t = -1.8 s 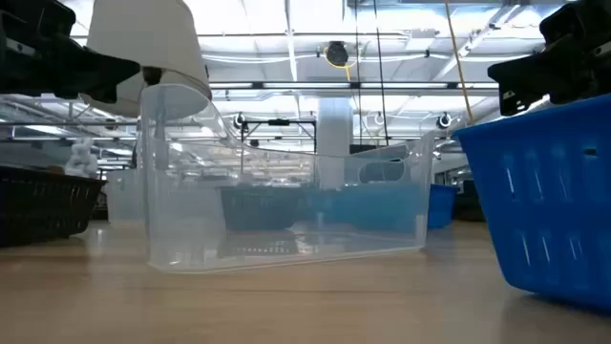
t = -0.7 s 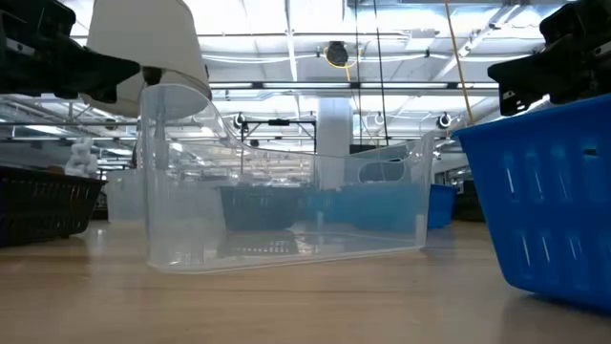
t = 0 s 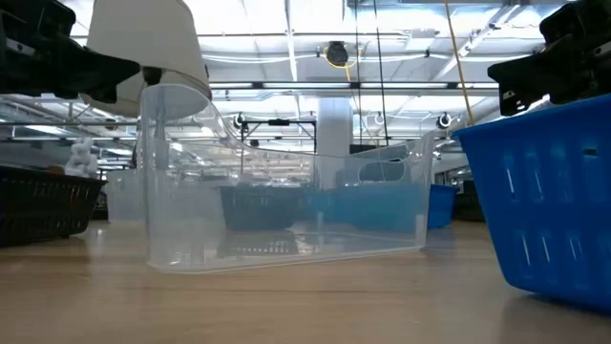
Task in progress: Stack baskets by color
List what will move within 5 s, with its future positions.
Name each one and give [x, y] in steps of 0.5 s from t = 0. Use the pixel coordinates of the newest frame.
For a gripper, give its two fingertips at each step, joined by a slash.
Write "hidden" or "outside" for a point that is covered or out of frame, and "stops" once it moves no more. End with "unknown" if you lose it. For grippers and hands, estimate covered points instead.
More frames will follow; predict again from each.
robot's left gripper: [137, 68]/[136, 67] [137, 68]/[136, 67] [137, 68]/[136, 67] [137, 68]/[136, 67] [137, 68]/[136, 67] [137, 68]/[136, 67] [137, 68]/[136, 67] [135, 60]/[135, 60] outside outside outside
robot's right gripper: [492, 101]/[492, 101] [492, 101]/[492, 101] [492, 101]/[492, 101] [489, 88]/[489, 88] [479, 19]/[479, 19] outside outside outside outside outside [451, 34]/[451, 34]

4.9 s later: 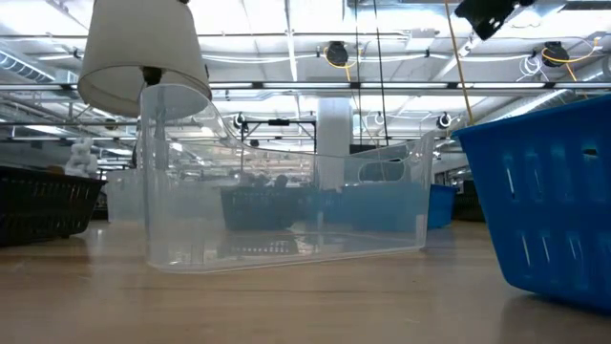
blue slotted plastic basket: [402, 207] [402, 207] [402, 207] [402, 207] [401, 207] [403, 200] [397, 159] [376, 108] [359, 100] [348, 104] [344, 122]
robot's left gripper: outside outside outside outside outside [270, 2]/[269, 1] stops
robot's right gripper: [455, 25]/[455, 25] [439, 56]/[439, 56] [429, 133]/[428, 134] [431, 182]/[423, 179] [435, 195]/[425, 191] [428, 208]/[426, 207] [398, 153]/[398, 153] [379, 84]/[378, 84] [360, 82]/[360, 82] [343, 103]/[343, 103] [338, 118]/[338, 118]

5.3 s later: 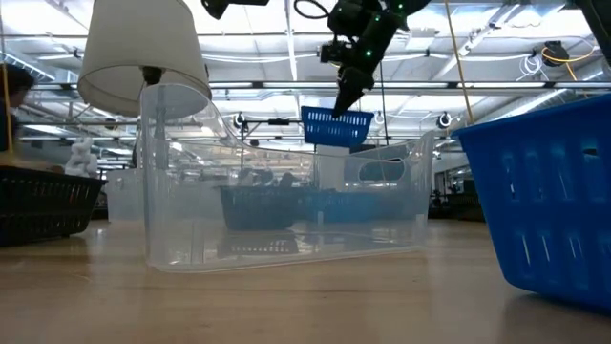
blue slotted plastic basket: [337, 127] [334, 148] [333, 164] [336, 180] [338, 191] [340, 202] stops
robot's left gripper: [270, 2]/[269, 1] [270, 2]/[269, 1] [269, 3]/[269, 2] [269, 3]/[269, 2] [269, 3]/[269, 2] [269, 3]/[269, 2] [268, 6]/[268, 4] [272, 106]/[271, 106] [265, 171]/[265, 176] [267, 159]/[268, 162] [267, 163]/[265, 168]
robot's right gripper: [333, 125]/[333, 124] [330, 148]/[330, 148] [328, 159]/[328, 159] [335, 181]/[335, 180] [332, 182]/[332, 181] [335, 178]/[335, 175] [360, 107]/[359, 110] [438, 72]/[427, 82] [473, 116]/[464, 119] [436, 141]/[438, 138] [424, 175]/[425, 175]

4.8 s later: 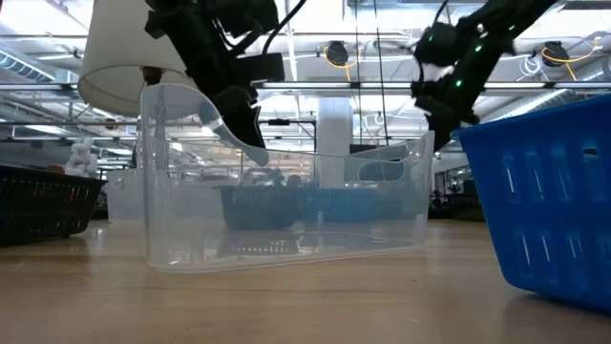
black slotted plastic basket: [260, 207] [260, 207] [260, 207] [260, 207] [260, 207] [260, 207] [260, 207] [260, 207] [260, 207] [270, 171] [286, 123]
robot's left gripper: [267, 161]/[266, 166] [267, 163]/[264, 169] [268, 163]/[265, 169] [272, 160]/[269, 166] [273, 160]/[270, 166] [271, 148]/[267, 153] [254, 149]/[246, 154] [250, 172]/[241, 176] [262, 196]/[254, 201] [263, 169]/[263, 169] [288, 96]/[288, 96]
robot's right gripper: [424, 162]/[425, 162] [436, 195]/[436, 195] [446, 197]/[446, 197] [444, 196]/[444, 196] [448, 198]/[448, 198] [429, 174]/[429, 174] [422, 121]/[422, 121] [427, 109]/[427, 109] [419, 99]/[419, 99] [409, 64]/[408, 64] [371, 40]/[370, 45]

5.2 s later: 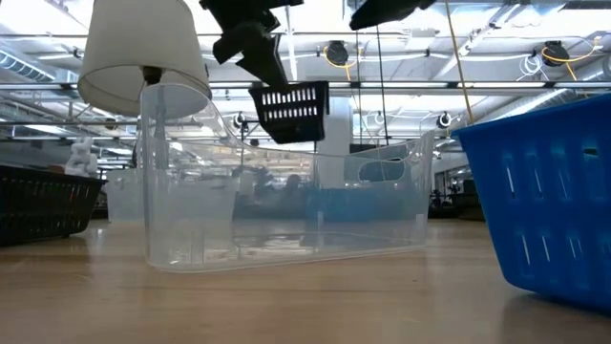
black slotted plastic basket: [291, 112] [309, 93] [318, 90] [324, 91] [399, 92] [444, 97] [417, 89] [389, 82] [375, 86] [365, 94] [348, 108]
robot's left gripper: [289, 94]/[288, 94] [306, 70]/[306, 70] [311, 62]/[311, 62] [318, 35]/[319, 43] [287, 25]/[287, 27] [274, 31]/[270, 32] [337, 13]/[334, 19] [348, 41]/[338, 49] [340, 76]/[334, 81] [330, 86]/[329, 86] [318, 105]/[318, 105]
robot's right gripper: [349, 37]/[348, 40] [319, 71]/[320, 68] [324, 77]/[324, 77] [339, 76]/[339, 76] [418, 73]/[417, 73] [458, 80]/[458, 80] [442, 60]/[442, 60] [439, 75]/[439, 75] [429, 80]/[428, 79] [423, 89]/[418, 87] [411, 79]/[399, 76]

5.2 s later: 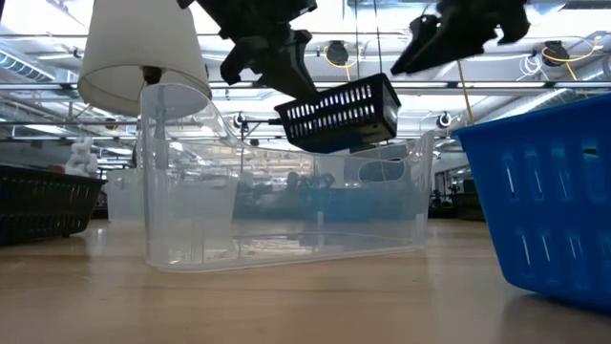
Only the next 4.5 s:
black slotted plastic basket: [339, 115] [338, 118] [352, 119] [391, 124] [440, 125] [462, 118] [476, 131] [484, 155] [490, 170] [494, 183]
robot's left gripper: [319, 104]/[318, 104] [313, 109]/[312, 110] [321, 101]/[320, 102] [321, 69]/[319, 82] [266, 53]/[262, 51] [257, 6]/outside [272, 27]/[271, 17] stops
robot's right gripper: [402, 87]/[390, 85] [375, 120]/[364, 114] [374, 120]/[372, 120] [395, 130]/[394, 130] [444, 122]/[444, 122] [457, 112]/[456, 112] [470, 125]/[469, 125] [478, 153]/[477, 152] [485, 170]/[485, 170] [481, 170]/[480, 170]

